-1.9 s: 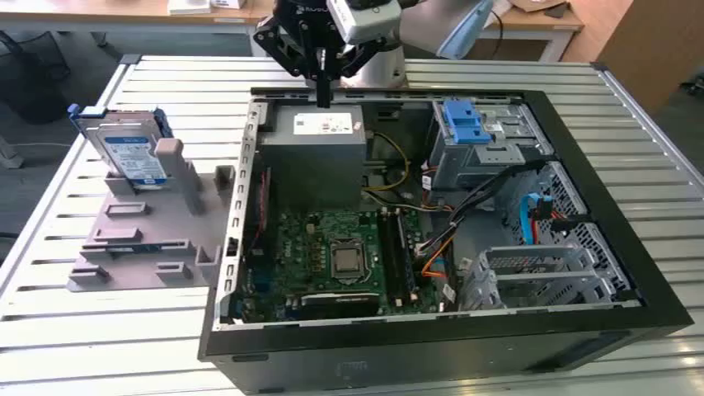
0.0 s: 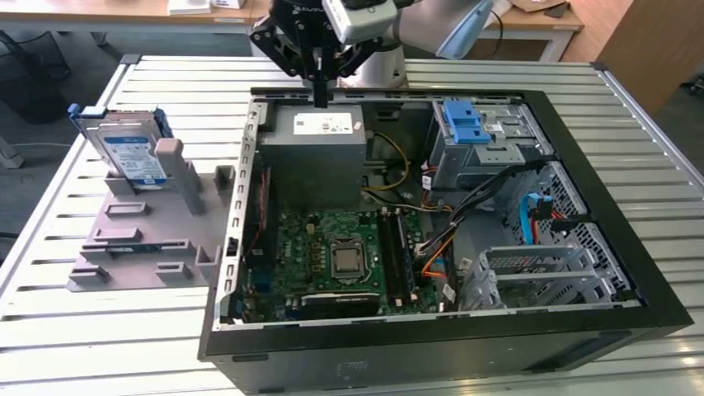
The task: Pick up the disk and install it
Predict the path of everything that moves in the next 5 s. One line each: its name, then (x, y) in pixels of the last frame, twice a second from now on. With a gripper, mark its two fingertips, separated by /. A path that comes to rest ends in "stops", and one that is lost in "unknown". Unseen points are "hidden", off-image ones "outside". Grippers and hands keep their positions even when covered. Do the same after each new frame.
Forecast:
gripper: (323, 105)/(322, 105) (321, 105)/(320, 105) (317, 105)/(317, 105) (313, 104)/(313, 104) (309, 104)/(309, 104) (307, 104)/(306, 104) (305, 104)/(304, 104) (302, 104)/(301, 104) (298, 104)/(298, 103) (295, 103)/(295, 103) (292, 103)/(291, 103)

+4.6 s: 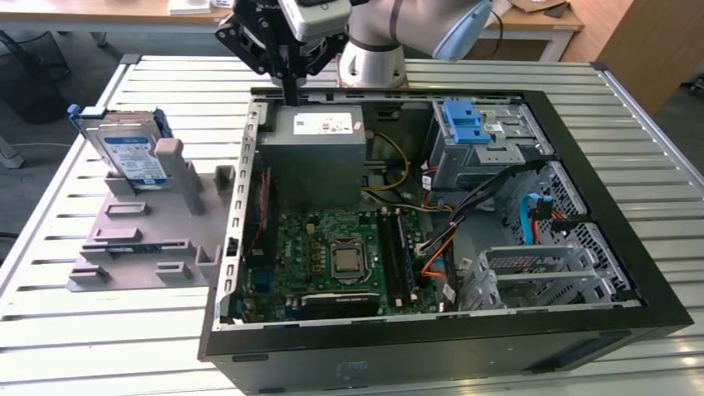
gripper: (294, 103)/(294, 103) (291, 103)/(291, 103) (288, 103)/(288, 103) (284, 102)/(284, 102) (281, 102)/(280, 102) (280, 102)/(279, 102) (279, 102)/(279, 102) (275, 101)/(275, 101) (271, 101)/(270, 101) (268, 100)/(268, 100) (265, 100)/(264, 100)

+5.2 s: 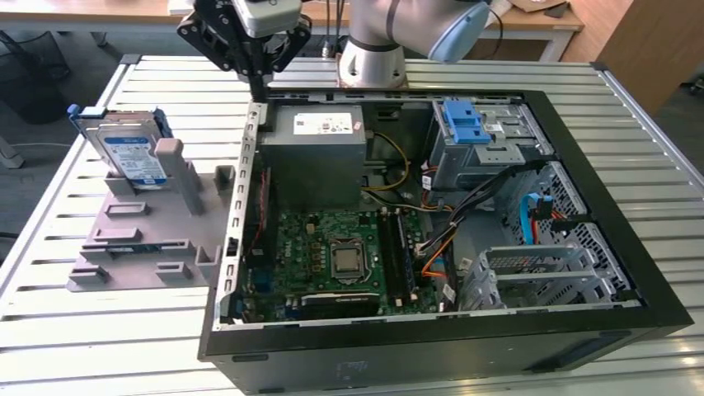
gripper: (263, 100)/(263, 100) (260, 100)/(260, 100) (257, 100)/(256, 100) (254, 100)/(253, 100) (251, 100)/(250, 100) (248, 100)/(247, 100) (245, 100)/(245, 100) (242, 100)/(242, 100) (239, 100)/(239, 100) (236, 99)/(235, 99) (232, 98)/(231, 98)

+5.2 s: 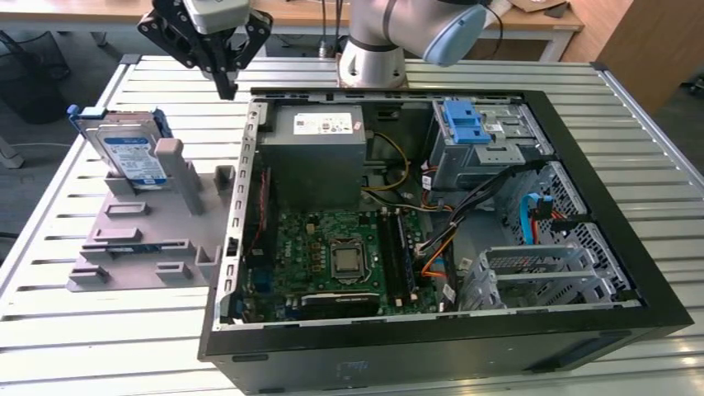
gripper: (231, 97)/(230, 97) (230, 96)/(230, 96) (224, 94)/(224, 94) (215, 94)/(215, 94) (210, 94)/(209, 94) (204, 93)/(204, 93) (198, 93)/(198, 93) (192, 93)/(192, 93) (186, 93)/(186, 93) (181, 93)/(181, 93) (177, 93)/(176, 93)

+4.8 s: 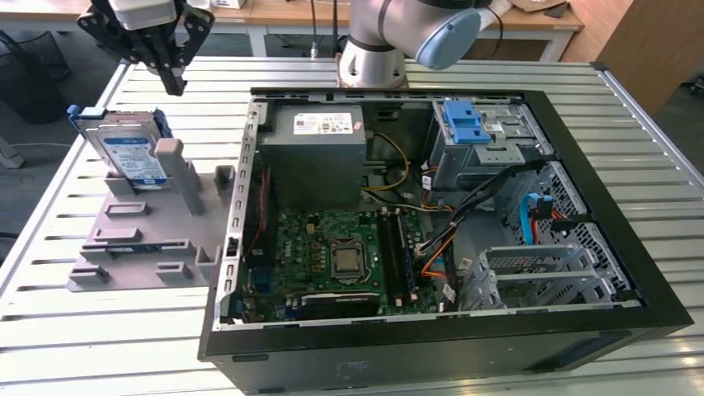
gripper: (179, 93)/(178, 93) (175, 94)/(175, 94) (173, 94)/(173, 94) (171, 94)/(170, 94) (168, 94)/(168, 94) (165, 94)/(165, 94) (163, 95)/(162, 95) (159, 95)/(159, 95) (152, 94)/(152, 94) (146, 93)/(145, 93) (142, 93)/(142, 93)

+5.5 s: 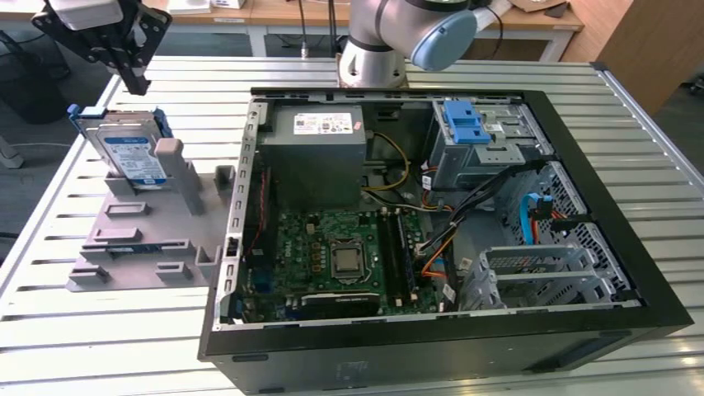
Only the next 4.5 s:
gripper: (142, 93)/(142, 93) (139, 92)/(138, 92) (131, 91)/(131, 91) (123, 90)/(122, 90) (111, 90)/(110, 89) (99, 89)/(98, 89) (88, 89)/(87, 88) stops

